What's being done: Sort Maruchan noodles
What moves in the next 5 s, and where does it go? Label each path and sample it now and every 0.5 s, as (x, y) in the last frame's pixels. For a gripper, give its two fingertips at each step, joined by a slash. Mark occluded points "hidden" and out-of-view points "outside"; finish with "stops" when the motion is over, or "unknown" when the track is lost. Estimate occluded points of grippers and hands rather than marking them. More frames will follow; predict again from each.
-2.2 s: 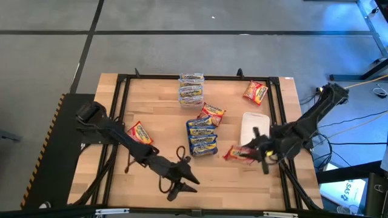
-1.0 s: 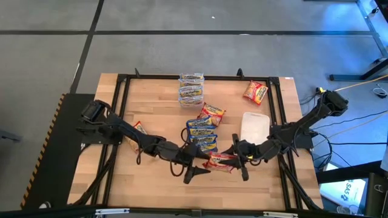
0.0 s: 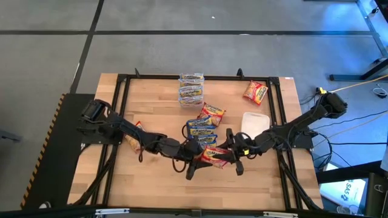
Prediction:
red noodle packet: (214, 156) (213, 158) (213, 157) (215, 155) (216, 153) (233, 140) (254, 123) stops
robot's left gripper: (213, 157)/(213, 165) (210, 160)/(210, 165) (210, 157)/(210, 162) (211, 158)/(211, 163) (211, 155)/(211, 161) (208, 161)/(207, 170) stops
robot's right gripper: (213, 157)/(212, 153) (223, 156)/(222, 144) (218, 154)/(220, 140) (212, 160)/(212, 147) (212, 157)/(212, 153) (231, 142)/(231, 138) (255, 120)/(256, 117) (253, 125)/(254, 122) (252, 125)/(253, 122) (255, 125)/(256, 122) (256, 129)/(257, 126)

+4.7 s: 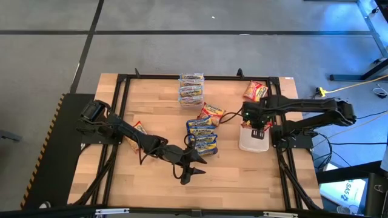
red noodle packet: (257, 123) (257, 124) (253, 122) (250, 121) stops
robot's left gripper: (207, 164)/(206, 172) (207, 164)/(206, 173) (207, 165)/(206, 173) (207, 166)/(206, 174) (207, 167)/(206, 176) (207, 168)/(205, 177) (208, 166)/(207, 175) (185, 155)/(186, 163) (137, 134)/(143, 139) (135, 135)/(140, 141) (145, 145)/(149, 151)
robot's right gripper: (254, 126)/(254, 123) (254, 128)/(254, 125) (250, 125)/(251, 121) (247, 124)/(248, 120) (247, 124)/(248, 118) (247, 119)/(250, 111) (245, 118)/(247, 110) (236, 147)/(237, 137) (232, 175)/(232, 164) (231, 178)/(231, 167) (231, 178)/(231, 167)

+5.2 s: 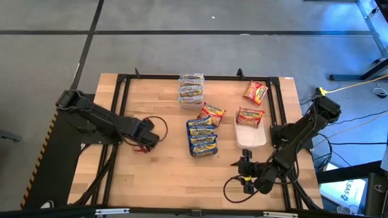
red noodle packet: (140, 137) (147, 143) (169, 165) (184, 182) (187, 186) (186, 186) (187, 186) (193, 184) (195, 184) (205, 183) (228, 154)
robot's left gripper: (140, 135)/(145, 141) (140, 139)/(144, 145) (160, 160)/(162, 167) (177, 177)/(178, 185) (176, 189)/(177, 198) (173, 189)/(175, 197) (179, 188)/(180, 197) (186, 185)/(187, 193) (186, 187)/(186, 196) (176, 195)/(174, 205) (178, 194)/(176, 203)
robot's right gripper: (231, 178)/(231, 167) (231, 178)/(231, 167) (228, 184)/(229, 174) (216, 193)/(218, 183) (201, 195)/(205, 186) (192, 191)/(198, 183) (190, 188)/(196, 180) (188, 192)/(192, 183) (190, 190)/(191, 185) (200, 191)/(201, 186) (229, 165)/(230, 160)

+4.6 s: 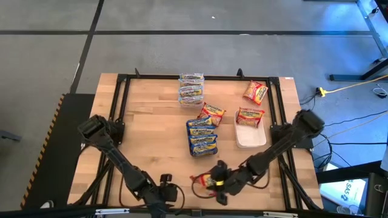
red noodle packet: (207, 183) (233, 147) (249, 126) (251, 126) (250, 124) (249, 122) stops
robot's left gripper: (175, 196)/(174, 206) (178, 190)/(176, 199) (182, 173)/(180, 181) (184, 170)/(183, 178) (184, 173)/(183, 181) (183, 174)/(182, 182) (182, 175)/(181, 183) (182, 176)/(181, 184) (183, 168)/(184, 176) (180, 164)/(181, 171) (172, 157)/(174, 165)
robot's right gripper: (205, 189)/(206, 184) (235, 157)/(236, 153) (252, 131)/(252, 127) (249, 130)/(249, 126) (249, 129)/(249, 124) (248, 126)/(249, 119) (248, 121)/(249, 110) (247, 122)/(250, 112) (225, 134)/(227, 124) (214, 150)/(215, 139) (211, 146)/(212, 136)

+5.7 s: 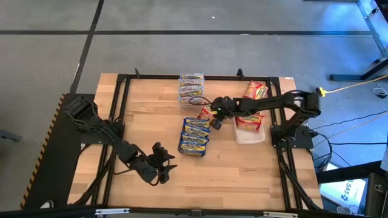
red noodle packet: (211, 115) (218, 124) (219, 144) (216, 168) (216, 173) (216, 173) (216, 173) (217, 173) (217, 173) (219, 171) (219, 170)
robot's left gripper: (175, 158)/(177, 166) (175, 160)/(177, 168) (174, 164)/(176, 171) (178, 178)/(179, 186) (196, 194)/(197, 203) (201, 183)/(202, 192) (199, 177)/(200, 186) (205, 176)/(206, 184) (207, 174)/(207, 182) (209, 175)/(209, 184) (202, 182)/(202, 191)
robot's right gripper: (213, 114)/(213, 113) (222, 126)/(222, 125) (223, 147)/(223, 147) (219, 178)/(219, 177) (229, 195)/(229, 195) (240, 179)/(241, 172) (231, 176)/(233, 169) (222, 176)/(226, 171) (216, 178)/(219, 171) (214, 177)/(216, 171) (218, 176)/(219, 172)

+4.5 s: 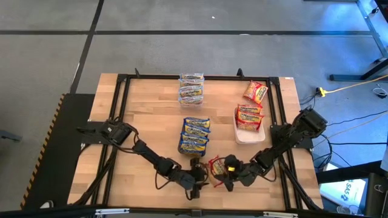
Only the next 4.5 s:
red noodle packet: (219, 171) (219, 170) (238, 143) (249, 130) (254, 128) (252, 129) stops
robot's left gripper: (209, 175)/(209, 184) (202, 182)/(202, 191) (192, 190)/(191, 198) (184, 175)/(183, 184) (185, 162)/(184, 170) (185, 163)/(184, 171) (185, 166)/(182, 174) (184, 168)/(182, 176) (180, 152)/(180, 160) (181, 145)/(181, 153)
robot's right gripper: (214, 177)/(216, 171) (218, 176)/(219, 172) (240, 150)/(240, 147) (253, 131)/(254, 128) (251, 130)/(251, 127) (248, 133)/(249, 129) (251, 130)/(253, 121) (249, 126)/(251, 118) (248, 90)/(254, 85) (255, 84)/(256, 84)

